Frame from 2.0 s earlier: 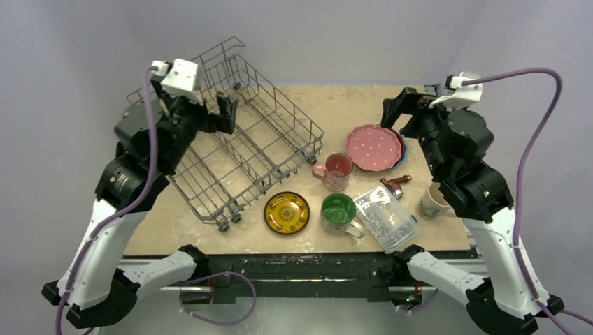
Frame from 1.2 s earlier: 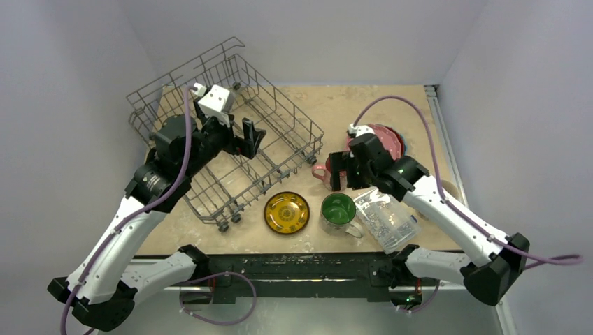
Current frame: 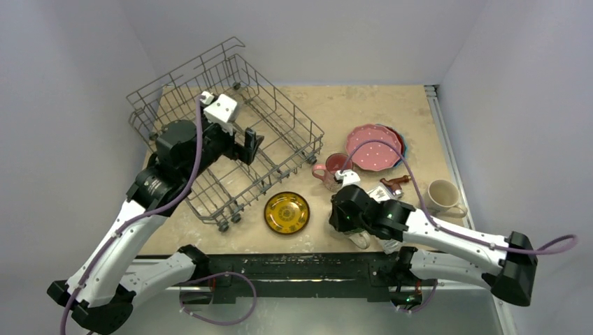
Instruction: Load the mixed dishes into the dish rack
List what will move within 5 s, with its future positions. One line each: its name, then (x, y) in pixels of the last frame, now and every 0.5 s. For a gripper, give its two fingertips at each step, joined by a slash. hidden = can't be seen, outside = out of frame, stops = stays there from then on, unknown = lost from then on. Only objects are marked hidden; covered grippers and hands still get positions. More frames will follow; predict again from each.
cream floral mug with green interior: (347, 222) (323, 186) (291, 141) (277, 136) (273, 139) (269, 139) (242, 135) (212, 128) (191, 128) (169, 128) (162, 127)
robot's left gripper: (234, 118)/(262, 135) (238, 146)/(262, 157) (245, 169)/(261, 172) (268, 169)/(276, 168) (270, 163)/(273, 163) (270, 160)/(272, 160) (246, 167)/(248, 167) (207, 148)/(210, 147) (179, 131)/(183, 130) (166, 129)/(168, 128) (170, 134)/(173, 133)
robot's right gripper: (331, 220)/(332, 220) (317, 183)/(318, 183) (294, 130)/(294, 131) (288, 127)/(288, 128) (284, 130)/(284, 130) (281, 128)/(280, 129) (288, 148)/(283, 157) (316, 169)/(330, 168) (319, 170)/(339, 169) (323, 166)/(345, 163) (323, 165)/(346, 159)

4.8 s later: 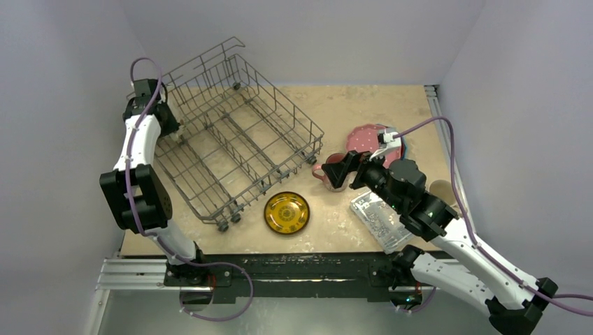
cream floral mug with green interior: (162, 128) (161, 127) (159, 126) (156, 124) (150, 120) (145, 123) (154, 132) (163, 142) (169, 150) stops
robot's left gripper: (170, 132)/(173, 131) (167, 130)/(170, 129) (163, 128)/(166, 126) (161, 134)/(164, 133) (165, 135)/(168, 134) (162, 139)/(164, 137) (169, 146)/(172, 145) (174, 152)/(176, 151) (181, 161)/(183, 160) (168, 171)/(185, 157) (169, 161)/(180, 152)

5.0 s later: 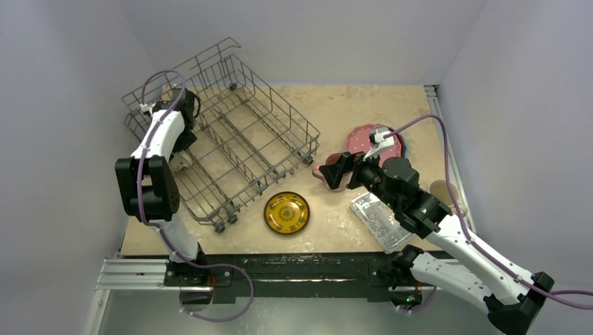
pink patterned mug: (335, 172) (335, 172) (335, 172) (335, 172) (335, 172) (336, 170) (349, 161) (347, 156) (326, 156) (301, 164) (295, 163)
robot's left gripper: (167, 162)/(181, 151) (159, 152)/(180, 132) (217, 127)/(243, 122) (251, 124)/(274, 128) (257, 129)/(278, 132) (260, 132)/(280, 134) (266, 134)/(284, 136) (283, 138)/(293, 143) (276, 173)/(279, 171) (298, 190)/(298, 176) (302, 186)/(301, 179)
robot's right gripper: (320, 166)/(343, 160) (321, 172)/(345, 167) (311, 187)/(336, 183) (342, 154)/(369, 157) (340, 163)/(356, 163) (347, 167)/(349, 167) (360, 158)/(362, 158) (359, 148)/(362, 148) (334, 146)/(335, 145) (303, 154)/(304, 152) (300, 150)/(301, 149)

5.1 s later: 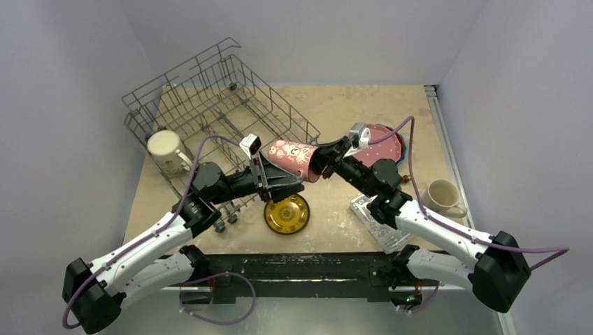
pink patterned mug: (294, 162) (291, 163) (266, 155) (216, 143) hidden hidden hidden (185, 170) (188, 173) (193, 176) (194, 176)
robot's left gripper: (302, 184)/(301, 178) (301, 184)/(300, 178) (288, 179)/(288, 177) (224, 166)/(226, 164) (204, 173)/(207, 171) (194, 182)/(197, 180) (195, 185)/(198, 183) (197, 189)/(200, 187) (193, 192)/(202, 182) (191, 196)/(208, 181) (195, 196)/(214, 179)
robot's right gripper: (300, 150)/(301, 148) (299, 150)/(300, 148) (284, 158)/(300, 137) (293, 155)/(316, 145) (309, 159)/(333, 152) (313, 160)/(337, 153) (313, 162)/(337, 155) (313, 163)/(338, 155) (313, 163)/(338, 155) (311, 164)/(336, 157) (309, 166)/(334, 159)

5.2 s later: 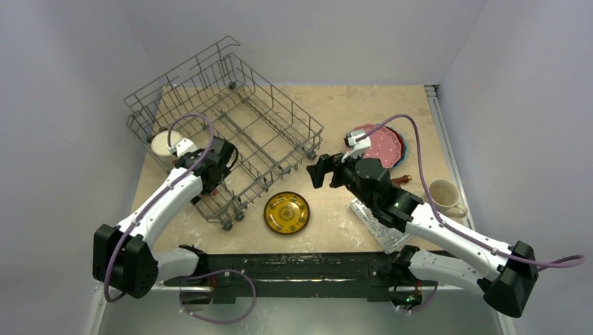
tall cream illustrated mug: (441, 199) (441, 199) (441, 199) (441, 199) (441, 199) (441, 199) (441, 199) (441, 199) (441, 199) (439, 195) (396, 168)
robot's left gripper: (195, 195)/(215, 177) (204, 189)/(223, 171) (207, 182)/(216, 172) (198, 189)/(217, 169) (197, 154)/(222, 144) (226, 106)/(251, 107) (239, 123)/(265, 133) stops
robot's right gripper: (308, 166)/(332, 159) (306, 167)/(330, 159) (306, 167)/(330, 160) (306, 167)/(330, 161) (317, 169)/(344, 164) (377, 152)/(405, 161) (421, 164)/(443, 182) (422, 177)/(434, 189) (431, 184)/(432, 185) (436, 185)/(437, 186) (412, 150)/(413, 151)

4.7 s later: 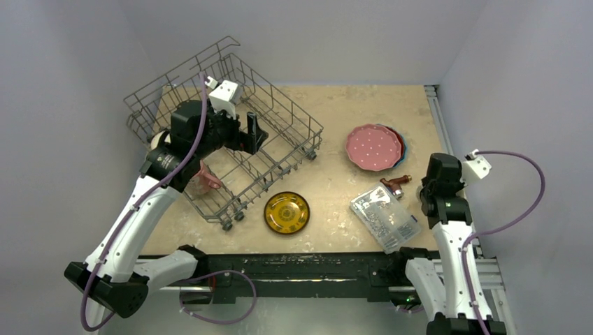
tall cream illustrated mug: (437, 192) (368, 152) (338, 138) (320, 131) (303, 123) (294, 120) (283, 121) (264, 127) (239, 128) (213, 128) hidden
robot's left gripper: (241, 124)/(266, 133) (243, 125)/(268, 134) (242, 124)/(267, 135) (269, 127)/(284, 147) (275, 127)/(288, 148) (255, 120)/(273, 139) (280, 129)/(287, 149) (282, 137)/(283, 140) (278, 140)/(279, 143) (233, 135)/(236, 135) (204, 187)/(208, 185)
robot's right gripper: (437, 177)/(438, 178) (382, 136)/(383, 136) (329, 125)/(330, 126) (321, 117)/(321, 119) (317, 105)/(317, 107) (309, 109)/(308, 110) (298, 107)/(297, 108) (290, 107)/(290, 109) (304, 103)/(289, 128) (317, 126)/(323, 143) (315, 145)/(329, 158)

